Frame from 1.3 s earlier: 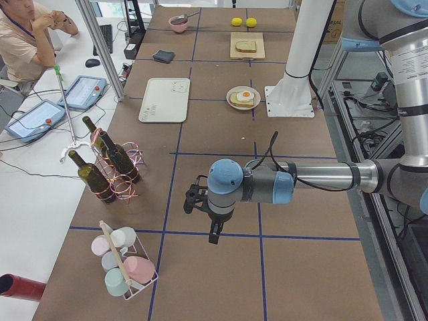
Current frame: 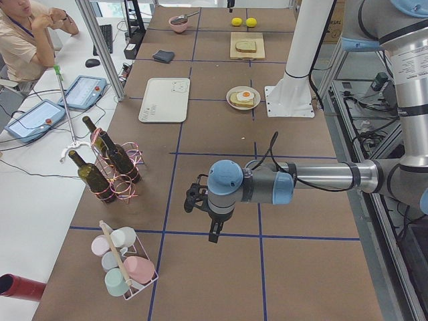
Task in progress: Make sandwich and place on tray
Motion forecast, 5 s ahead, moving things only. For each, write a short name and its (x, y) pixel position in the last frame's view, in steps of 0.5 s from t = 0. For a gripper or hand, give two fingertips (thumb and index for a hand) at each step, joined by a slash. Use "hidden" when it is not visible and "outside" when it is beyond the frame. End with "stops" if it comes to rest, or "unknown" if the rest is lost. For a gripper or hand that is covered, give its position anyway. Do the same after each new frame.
top bread slice: (246, 46) (246, 46) (246, 46) (246, 46) (247, 46) (248, 46) (248, 48) (245, 56) (244, 67) (244, 84) (244, 93)
robot's right gripper: (231, 12)/(229, 8) (236, 24)/(235, 21) (240, 33)/(240, 31) (243, 43)/(243, 40) (244, 45)/(244, 43) (245, 43)/(245, 43) (248, 39)/(248, 39) (244, 46)/(244, 46) (242, 62)/(242, 62) (244, 79)/(244, 79) (243, 86)/(243, 86)

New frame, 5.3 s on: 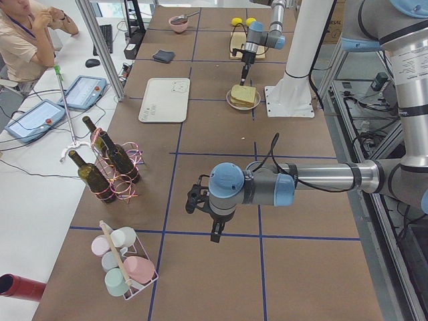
robot's left gripper: (217, 236)/(224, 212) (214, 233)/(221, 210) (197, 222)/(209, 200) (173, 189)/(193, 176) (183, 158)/(201, 145) (205, 139)/(216, 124) (228, 123)/(231, 108) (236, 114)/(236, 104) (239, 114)/(239, 106) (243, 113)/(243, 107) (244, 111)/(244, 110)
robot's right gripper: (243, 86)/(243, 86) (238, 82)/(239, 81) (221, 64)/(224, 60) (212, 38)/(212, 32) (219, 12)/(217, 5) (232, 1)/outside stops

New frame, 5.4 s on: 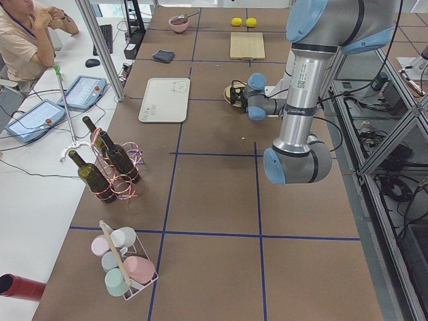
top bread slice: (240, 92) (216, 85) (189, 84) (166, 84) (165, 91) (164, 94) stops
round white plate: (241, 95) (217, 88) (191, 86) (168, 86) (167, 93) (167, 96) stops
bread slice with fried egg: (240, 96) (217, 89) (190, 88) (166, 88) (166, 94) (165, 98) stops
robot's left gripper: (242, 108)/(242, 107) (219, 102)/(219, 101) (185, 96)/(185, 95) (166, 101)/(166, 100) (164, 105)/(165, 104) (160, 111)/(166, 99) (170, 118)/(179, 106) (171, 159)/(184, 145) (186, 201)/(197, 182) (205, 228)/(213, 205) (211, 236)/(217, 212)

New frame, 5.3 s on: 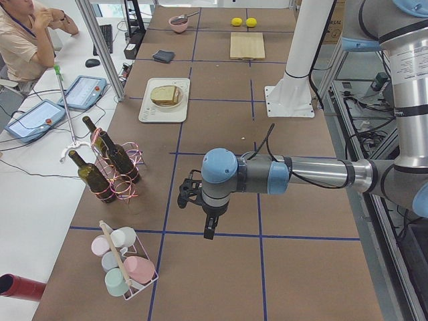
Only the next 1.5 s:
hand on the left: (47, 12)/(51, 15) (48, 27)/(52, 31) (49, 42)/(53, 48) (50, 51)/(53, 57)
hand on the right: (51, 16)/(49, 12) (49, 28)/(46, 27) (46, 40)/(44, 43) (44, 47)/(42, 51)

